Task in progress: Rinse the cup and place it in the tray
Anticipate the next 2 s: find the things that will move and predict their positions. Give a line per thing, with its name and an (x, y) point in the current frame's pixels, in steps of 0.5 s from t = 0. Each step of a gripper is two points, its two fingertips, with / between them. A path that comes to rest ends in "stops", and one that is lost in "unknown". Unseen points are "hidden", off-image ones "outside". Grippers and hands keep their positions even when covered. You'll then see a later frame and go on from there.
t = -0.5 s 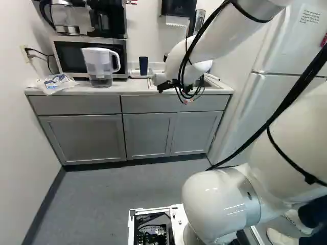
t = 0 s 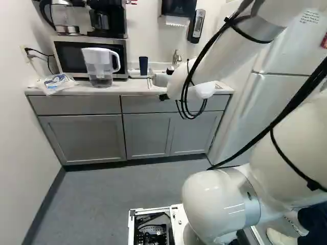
black two-finger gripper: (161, 95)/(185, 95) (163, 103)/(188, 103) (165, 108)/(191, 108) (166, 111)/(193, 111) (167, 112)/(193, 112)

